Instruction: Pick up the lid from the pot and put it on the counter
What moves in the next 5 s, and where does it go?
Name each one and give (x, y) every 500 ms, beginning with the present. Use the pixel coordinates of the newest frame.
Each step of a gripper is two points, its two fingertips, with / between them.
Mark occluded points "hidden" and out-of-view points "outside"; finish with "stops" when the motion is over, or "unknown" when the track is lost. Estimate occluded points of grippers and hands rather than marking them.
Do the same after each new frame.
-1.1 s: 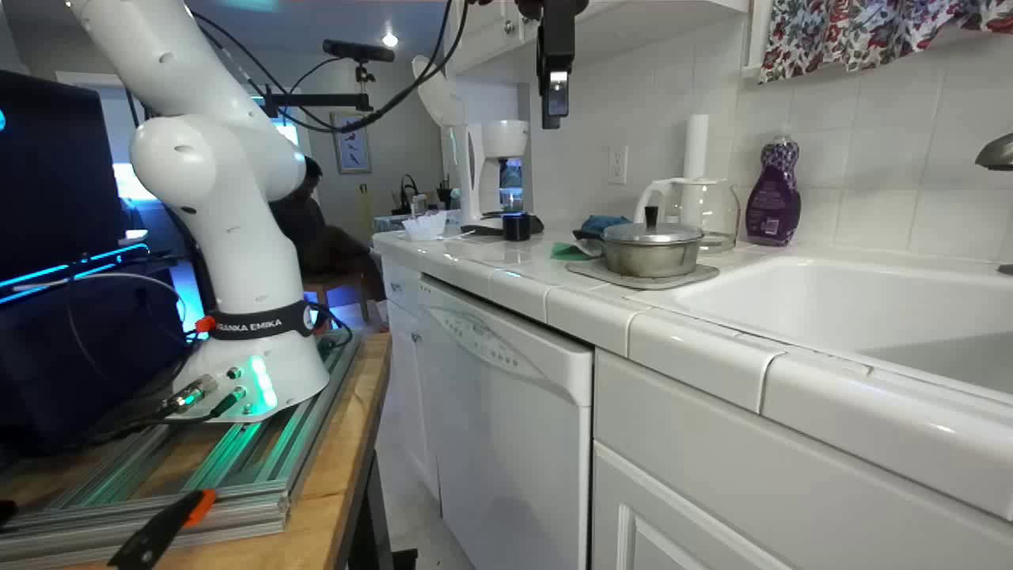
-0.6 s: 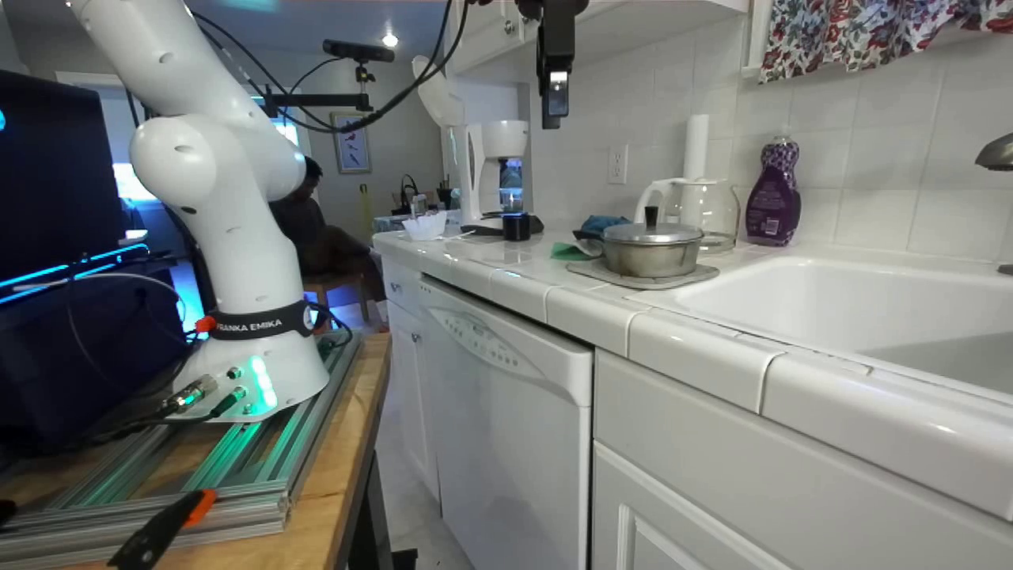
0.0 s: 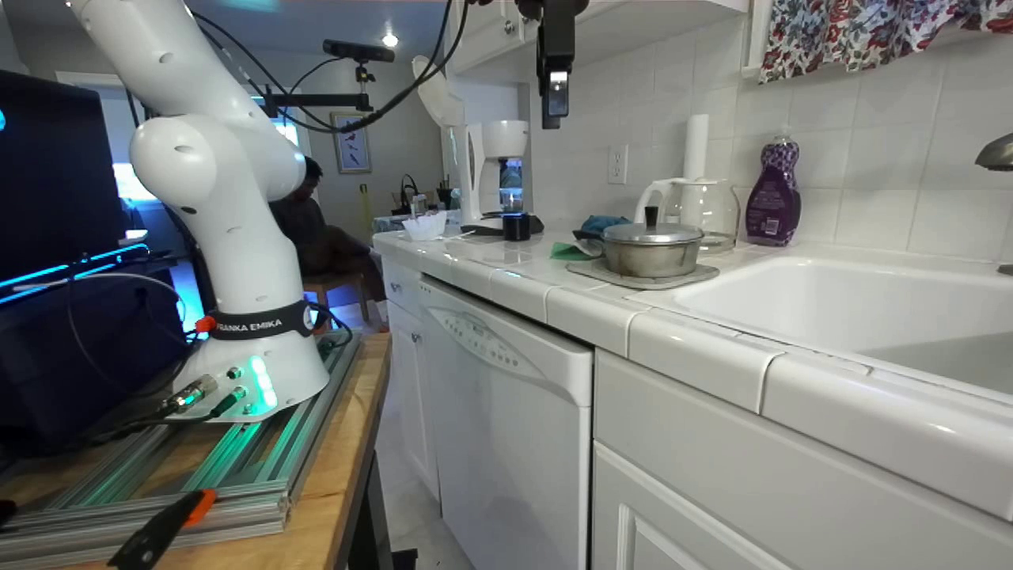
metal pot lid with black knob: (652, 231) (652, 231) (652, 231) (652, 231) (652, 231) (652, 231) (652, 231) (652, 231) (653, 228) (656, 218) (679, 174)
gripper: (558, 116)/(553, 129) (558, 116)/(553, 129) (581, 120)/(569, 132) (650, 127)/(616, 141) (667, 169)/(623, 176) (656, 201)/(611, 203) (672, 206)/(624, 208) (669, 218)/(641, 219) (663, 216)/(649, 217) (663, 203)/(650, 204) (681, 153)/(666, 156)

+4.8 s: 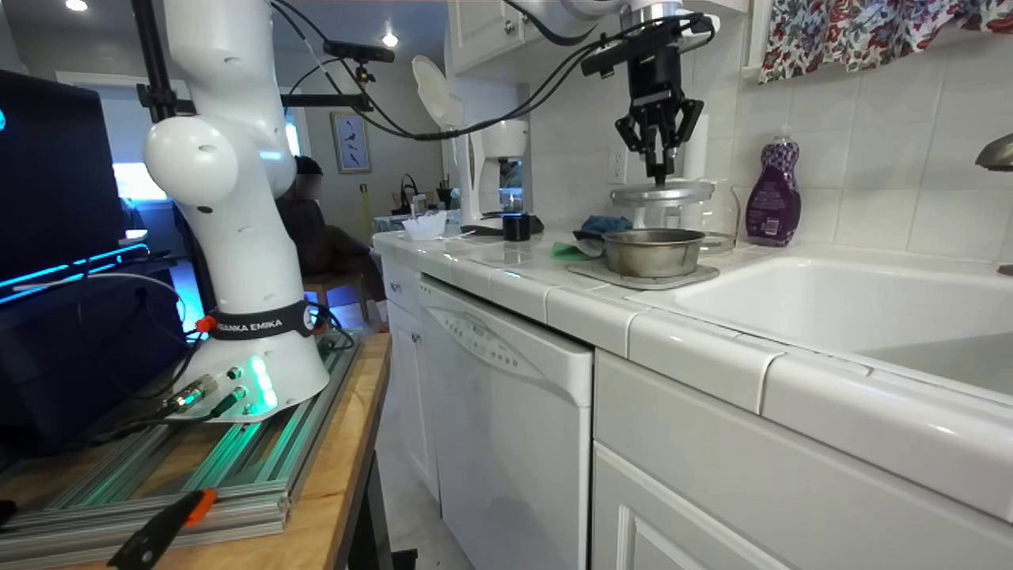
metal pot lid with black knob: (662, 192) (707, 150) (767, 150) (845, 224) (934, 300) (964, 332) (984, 358) (1000, 381) (999, 391) (997, 402) (997, 404)
gripper: (669, 175)/(655, 177) (714, 124)/(697, 130) (772, 112)/(749, 121) (846, 175)/(818, 178) (965, 257)/(929, 254) outside outside outside outside outside outside

